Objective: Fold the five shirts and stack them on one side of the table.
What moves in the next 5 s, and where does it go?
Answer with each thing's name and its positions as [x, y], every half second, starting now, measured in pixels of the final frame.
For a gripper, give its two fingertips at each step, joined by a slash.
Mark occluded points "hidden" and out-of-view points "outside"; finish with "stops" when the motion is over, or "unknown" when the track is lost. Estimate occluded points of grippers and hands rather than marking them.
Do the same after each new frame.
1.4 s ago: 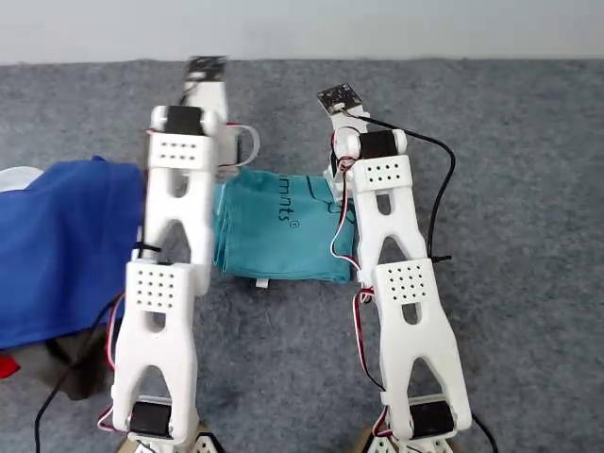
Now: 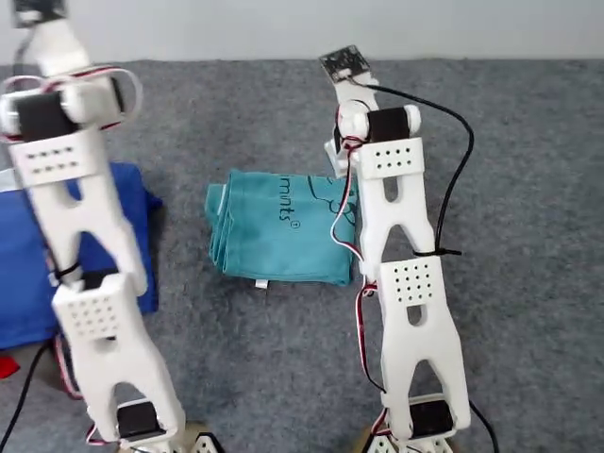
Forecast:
teal printed shirt: [283, 226] [283, 226] [283, 226] [283, 226] [288, 238] [351, 246] [380, 230] [379, 228] [381, 231] stops
left gripper: [112, 153]/[87, 159] [92, 179]/[67, 185] [72, 205]/[48, 211] [52, 231]/[28, 238] [53, 234]/[29, 241] [51, 249]/[27, 256] [45, 241]/[17, 240] [40, 230]/[9, 217] stops
right gripper: [344, 187]/[364, 179] [335, 212]/[357, 204] [326, 237]/[349, 228] [317, 262]/[342, 253] [321, 274]/[342, 264] [413, 259]/[425, 246] [448, 218]/[460, 202] [425, 228]/[444, 216] [392, 267]/[417, 256] [384, 274]/[420, 266] [386, 231]/[435, 233]

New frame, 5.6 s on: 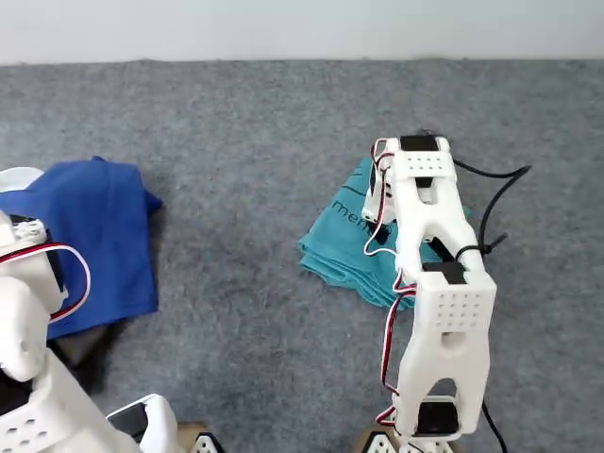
teal printed shirt: [382, 231] [380, 229] [466, 248] [512, 256] [542, 260] [553, 262] stops
blue printed shirt: [74, 251] [74, 251] [74, 251] [74, 251] [74, 251] [74, 251] [74, 251] [74, 251] [74, 254] [71, 254] [65, 236]
left gripper: [42, 228]/[11, 217] [43, 229]/[14, 218] [43, 229]/[14, 218] [43, 229]/[14, 218] [43, 229]/[14, 218] [43, 229]/[14, 218] [80, 265]/[44, 263] [127, 285]/[83, 285] [158, 304]/[111, 300] [138, 270]/[114, 268] [120, 184]/[107, 183]
right gripper: [381, 243]/[444, 257] [390, 238]/[425, 247] [471, 248]/[494, 257] [507, 258]/[528, 268] [527, 266]/[546, 278] [525, 281]/[553, 291] [542, 265]/[567, 276] [502, 295]/[525, 304] [482, 299]/[506, 307] stops

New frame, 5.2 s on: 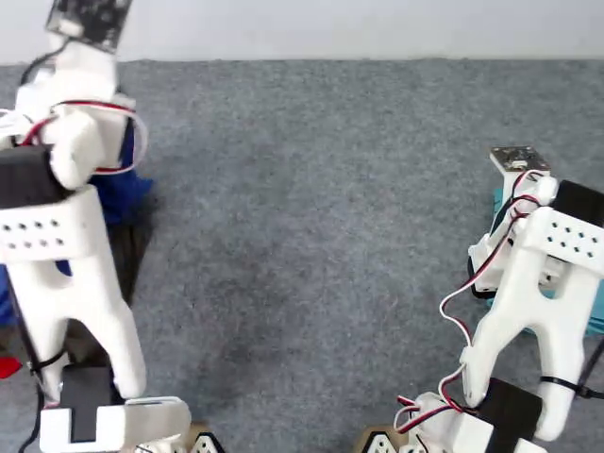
blue printed shirt: [62, 225] [266, 203] [305, 243] [295, 264] [286, 269] [286, 269] [287, 269] [292, 266] [300, 261] [302, 254] [300, 210]
left gripper: [118, 142]/[105, 140] [293, 94]/[277, 87] [293, 180]/[276, 167] [200, 243]/[176, 229] [160, 264]/[130, 248] [160, 262]/[128, 249] [165, 266]/[133, 253] [189, 287]/[157, 273] [220, 326]/[198, 311] [214, 306]/[202, 297] [175, 199]/[165, 191]
right gripper: [479, 297]/[503, 306] [473, 310]/[496, 314] [464, 310]/[488, 313] [426, 296]/[455, 292] [401, 283]/[437, 274] [380, 276]/[414, 264] [384, 263]/[396, 259] [404, 211]/[414, 206] [413, 191]/[422, 186] [416, 187]/[425, 183] [440, 140]/[452, 136]

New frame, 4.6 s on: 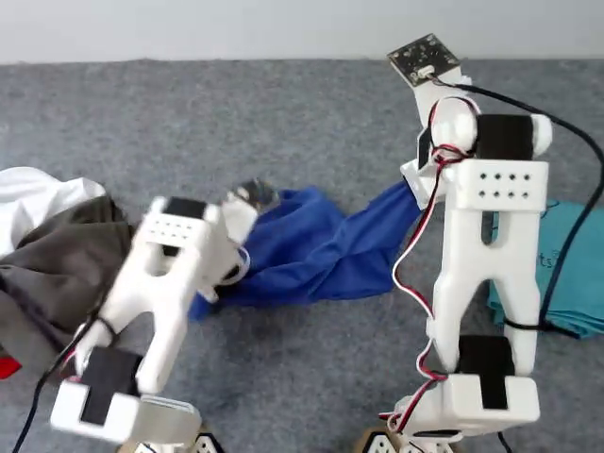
blue printed shirt: [302, 252] [299, 200] [304, 199] [309, 198] [313, 196] [309, 204] [304, 212] [313, 237] [323, 245] [318, 231] [315, 231]
left gripper: [210, 298]/[201, 292] [166, 174]/[156, 166] [133, 142]/[130, 142] [99, 109]/[105, 118] [66, 77]/[79, 94] [50, 79]/[64, 98] [33, 80]/[49, 102] [112, 117]/[117, 128] [205, 157]/[197, 149] [206, 136]/[197, 129] [201, 158]/[193, 151]
right gripper: [416, 187]/[426, 182] [446, 128]/[459, 125] [495, 97]/[507, 95] [544, 65]/[555, 65] [593, 34]/[602, 36] [597, 51]/[602, 54] [602, 69]/[602, 73] [545, 94]/[550, 96] [447, 102]/[458, 99] [431, 97]/[441, 93] [425, 132]/[435, 128]

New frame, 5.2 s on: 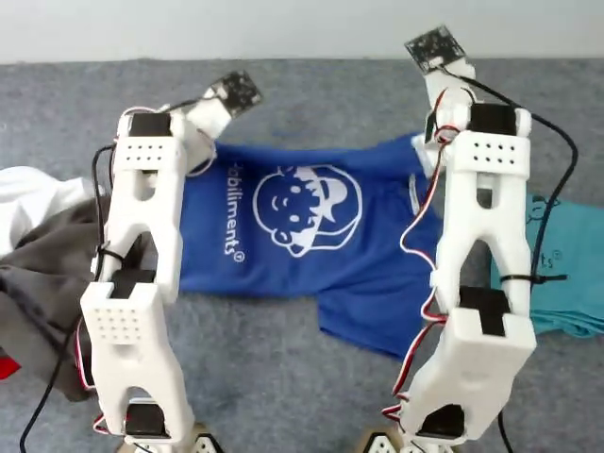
blue printed shirt: [313, 231] [310, 243] [307, 253] [307, 255] [307, 255] [307, 255] [307, 255] [307, 255] [305, 250] [303, 245] [300, 239]
left gripper: [199, 166]/[191, 160] [194, 205]/[185, 198] [191, 239]/[180, 231] [195, 257]/[172, 240] [176, 236]/[151, 215] [170, 221]/[144, 205] [218, 213]/[192, 201] [348, 315]/[354, 280] [369, 311]/[373, 285] [389, 306]/[392, 290] [390, 279]/[393, 270]
right gripper: [423, 146]/[433, 142] [414, 228]/[425, 223] [407, 296]/[420, 291] [409, 314]/[429, 305] [412, 290]/[440, 281] [403, 243]/[431, 237] [446, 235]/[474, 236] [563, 285]/[585, 300] [572, 292]/[592, 308] [581, 300]/[599, 316] [587, 304]/[602, 321]

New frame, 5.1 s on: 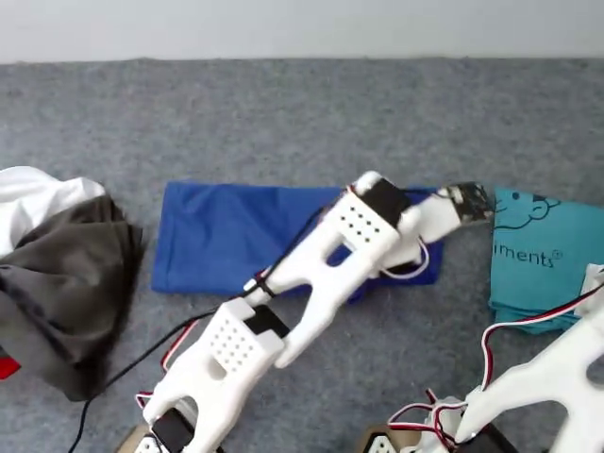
left gripper: [385, 267]/[387, 258] [365, 256]/[362, 246] [354, 244]/[347, 231] [349, 241]/[338, 225] [347, 249]/[336, 231] [349, 260]/[339, 242] [350, 272]/[342, 253] [345, 273]/[337, 254] [335, 267]/[325, 249] [325, 261]/[314, 244] [328, 263]/[317, 246]
right gripper: [587, 304]/[602, 321] [587, 304]/[602, 321] [587, 304]/[602, 321] [587, 304]/[602, 321] [587, 304]/[602, 321] [587, 304]/[602, 321] [587, 304]/[602, 321] [587, 304]/[602, 321] [587, 304]/[602, 321] [587, 304]/[602, 321] [561, 302]/[580, 319]

